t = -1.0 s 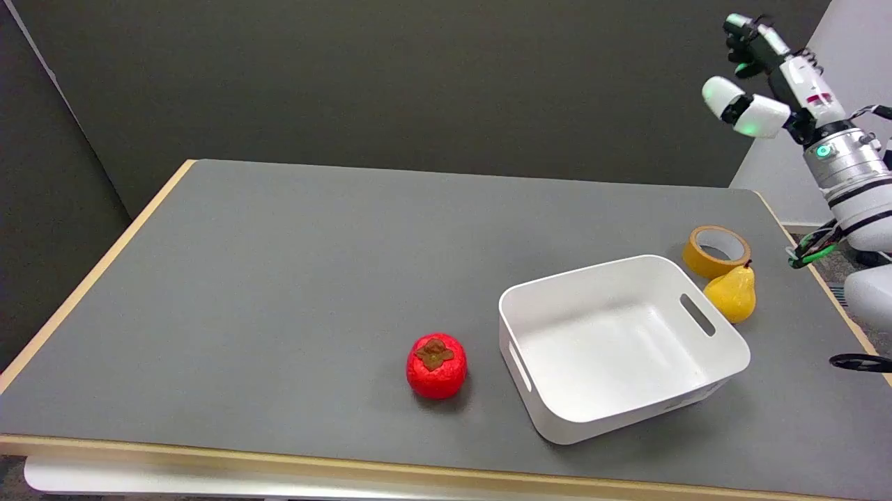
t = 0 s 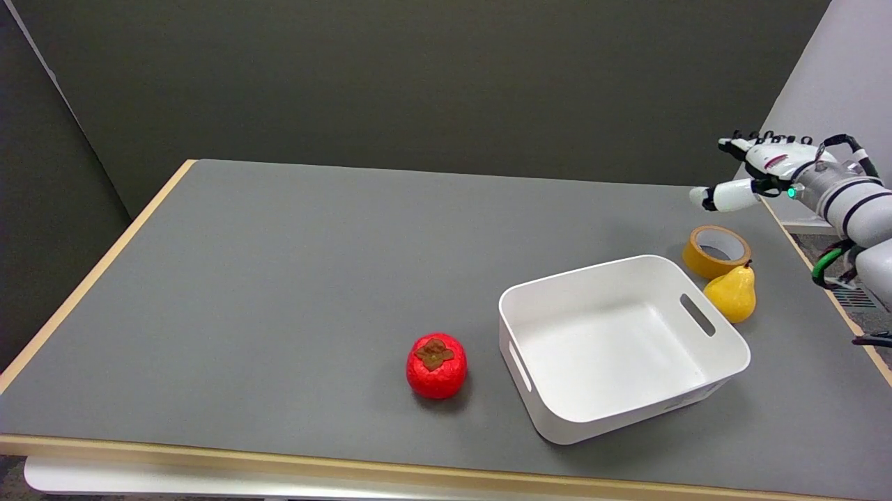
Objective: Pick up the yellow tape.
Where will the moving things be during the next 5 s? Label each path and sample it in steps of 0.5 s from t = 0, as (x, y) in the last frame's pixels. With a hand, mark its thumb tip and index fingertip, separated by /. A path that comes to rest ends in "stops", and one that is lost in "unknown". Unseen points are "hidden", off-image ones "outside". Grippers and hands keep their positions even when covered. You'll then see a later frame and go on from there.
yellow tape roll: (716, 253) (716, 253) (716, 253) (716, 253) (716, 253) (716, 253) (716, 253) (715, 252) (713, 252) (708, 252) (696, 251)
white robot hand: (693, 195)/(719, 143) (707, 217)/(732, 163) (697, 239)/(723, 185) (685, 245)/(708, 192) (679, 243)/(703, 193) (683, 253)/(705, 202) (684, 258)/(707, 210) (690, 261)/(713, 217) (695, 267)/(711, 221) (699, 275)/(704, 224) (688, 278)/(697, 224)

